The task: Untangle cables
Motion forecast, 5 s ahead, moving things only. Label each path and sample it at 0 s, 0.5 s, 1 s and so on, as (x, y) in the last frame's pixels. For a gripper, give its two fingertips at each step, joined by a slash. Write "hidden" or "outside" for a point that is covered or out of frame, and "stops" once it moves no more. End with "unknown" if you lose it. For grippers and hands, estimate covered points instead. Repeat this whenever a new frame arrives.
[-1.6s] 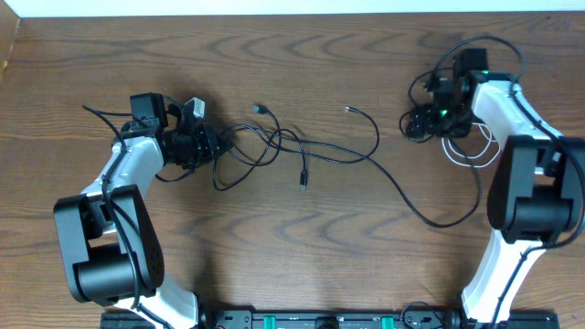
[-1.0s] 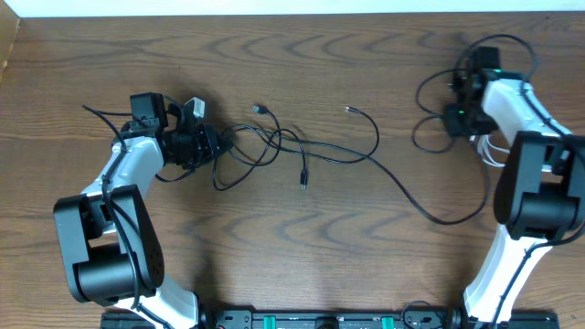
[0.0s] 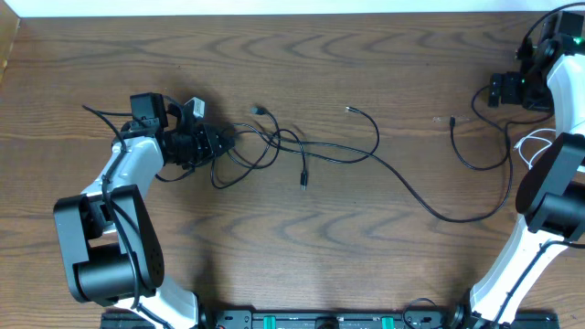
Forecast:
robot's left gripper: (226, 143)/(232, 141) (217, 148)/(243, 136) stops
robot's right gripper: (494, 102)/(540, 107) (494, 102)/(540, 107) (494, 102)/(540, 107) (493, 102)/(540, 107) (493, 102)/(540, 107) (493, 102)/(540, 107) (493, 102)/(540, 107) (493, 102)/(540, 107) (494, 102)/(540, 107) (495, 95)/(542, 100) (485, 89)/(529, 95)

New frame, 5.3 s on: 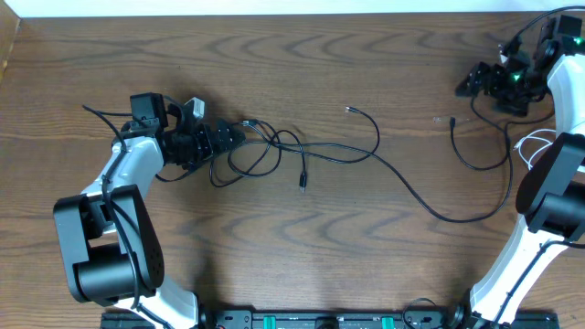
short black cable: (290, 147) (290, 147) (290, 147) (290, 147) (290, 147) (290, 147) (291, 146) (294, 132) (302, 111) (333, 128) (363, 144)
robot's right gripper: (457, 91)/(489, 106) (399, 119)/(417, 123) (337, 130)/(352, 124) (309, 139)/(322, 125) (305, 140)/(314, 132) (282, 135)/(299, 122) (285, 145)/(291, 140) (278, 94)/(278, 94) (299, 42)/(299, 42) (347, 61)/(347, 61) (344, 98)/(345, 98)

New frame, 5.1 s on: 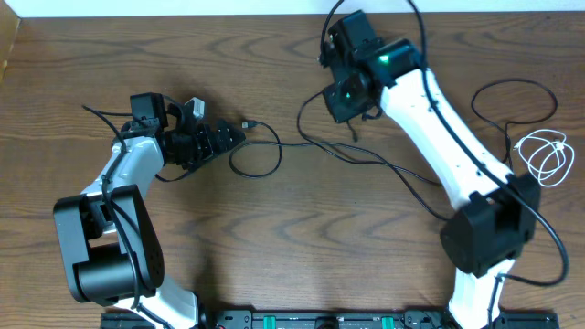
short black cable: (367, 146) (373, 151) (377, 152) (377, 152) (361, 146) (349, 123) (353, 107) (359, 96) (392, 98) (511, 97) (528, 137)
robot's right gripper: (340, 108)/(341, 107) (324, 147)/(338, 142) (312, 162)/(334, 153) (322, 157)/(329, 153) (317, 136)/(317, 136) (321, 71)/(321, 71) (355, 14)/(355, 14) outside (426, 2)/(426, 2) outside outside

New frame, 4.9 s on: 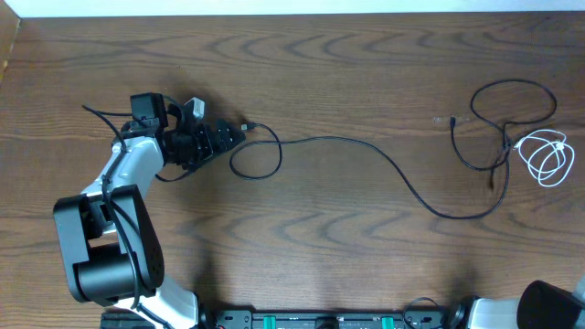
short black cable: (528, 137) hidden hidden (572, 171) (562, 159) (564, 160) (562, 163) (560, 166) stops
robot's right gripper: outside outside outside outside (574, 144)/outside (551, 149)/outside (565, 128)/outside (469, 104)/(514, 116) (361, 128)/(396, 115) (410, 121)/(452, 107) (478, 121)/(522, 129)

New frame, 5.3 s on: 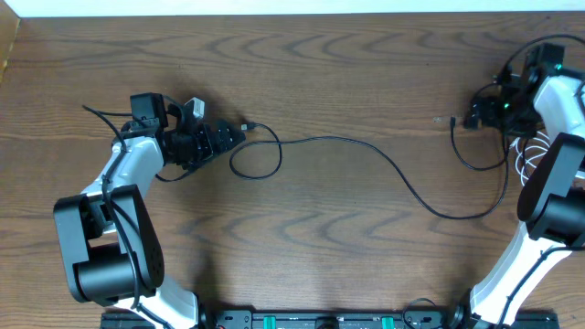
long black cable: (407, 150) (397, 147) (391, 147) (373, 148) (356, 149) (332, 149) (312, 150) (308, 148) (305, 152) (300, 161) (294, 164)
robot's left gripper: (217, 148)/(243, 136) (217, 148)/(243, 136) (181, 154)/(217, 143) (186, 161)/(219, 145) (231, 155)/(242, 147) (241, 153)/(250, 146) (242, 153)/(251, 146) (242, 153)/(251, 145) (249, 150)/(257, 142) (267, 129)/(273, 121) (222, 131)/(229, 121)
robot's right gripper: (466, 123)/(507, 131) (454, 119)/(469, 120) (454, 125)/(454, 125) (422, 124)/(422, 124) (368, 132)/(370, 132) (312, 139)/(329, 136) (284, 146)/(313, 137) (283, 137)/(304, 130) (279, 149)/(299, 139) (261, 163)/(281, 156) (263, 160)/(282, 157)

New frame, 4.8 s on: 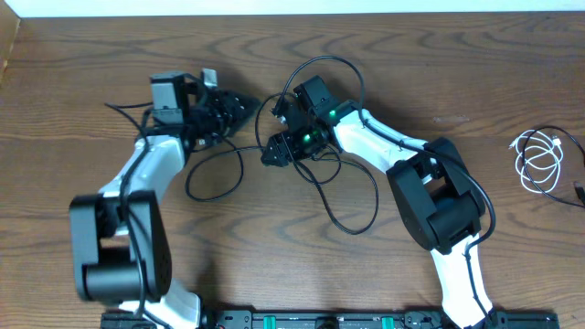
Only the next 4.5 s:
long black cable: (294, 164) (294, 164) (292, 165) (295, 167) (295, 169) (291, 172) (288, 175) (287, 179) (301, 172) (308, 147)
robot's left gripper: (252, 108)/(257, 101) (190, 166)/(199, 156) (183, 164)/(193, 156) (185, 179)/(192, 173) (216, 185)/(222, 179) (238, 189)/(245, 184) (240, 188)/(246, 182) (240, 186)/(253, 176) (221, 152)/(239, 138) (181, 161)/(203, 143)
robot's right gripper: (263, 161)/(282, 155) (263, 159)/(283, 158) (261, 160)/(282, 158) (261, 160)/(282, 159) (263, 161)/(286, 159) (261, 166)/(285, 157) (274, 160)/(282, 156) (276, 159)/(276, 159) (290, 157)/(290, 157) (301, 110)/(301, 110)

